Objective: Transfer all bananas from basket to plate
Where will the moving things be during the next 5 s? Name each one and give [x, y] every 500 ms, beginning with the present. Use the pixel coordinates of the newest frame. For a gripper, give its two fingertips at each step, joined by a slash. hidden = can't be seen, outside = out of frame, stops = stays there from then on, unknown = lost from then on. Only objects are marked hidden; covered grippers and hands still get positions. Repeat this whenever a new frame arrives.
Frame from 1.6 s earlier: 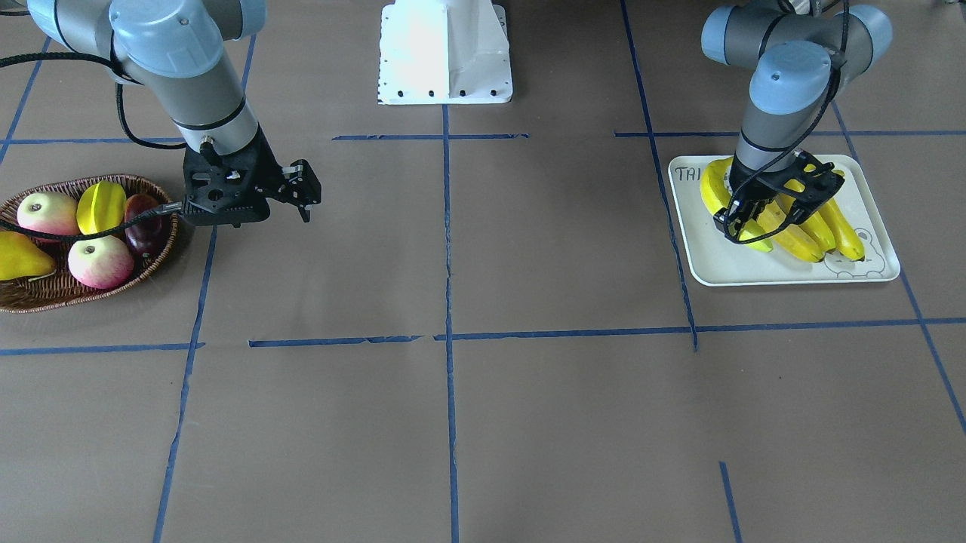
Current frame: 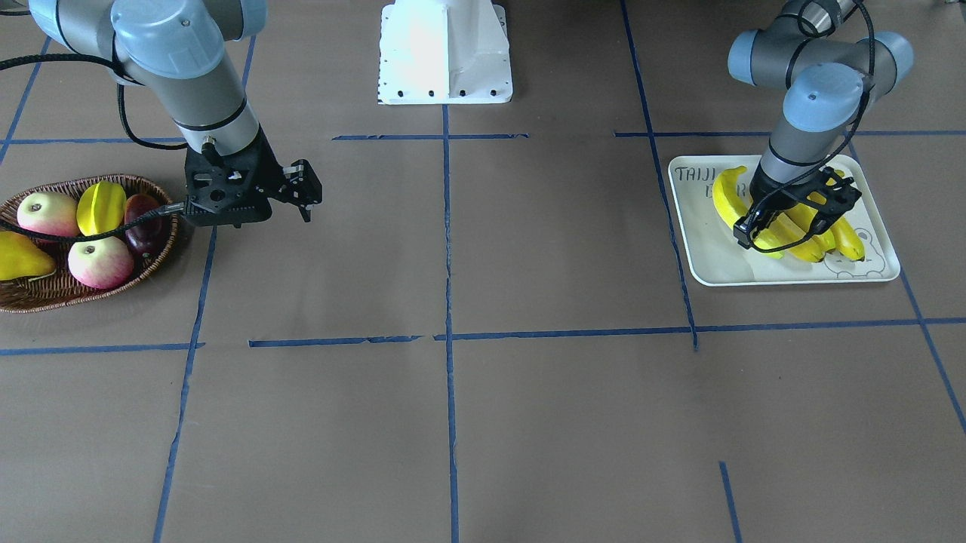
robot's left gripper: [756, 233]/[743, 245] [772, 235]/[753, 250] [808, 225]/[770, 250] [912, 215]/[859, 228] outside outside outside outside outside stops
robot's right gripper: [307, 217]/[244, 223] [307, 217]/[244, 223] [304, 217]/[241, 223] [262, 227]/[195, 233] [139, 233]/[64, 247] outside outside outside stops

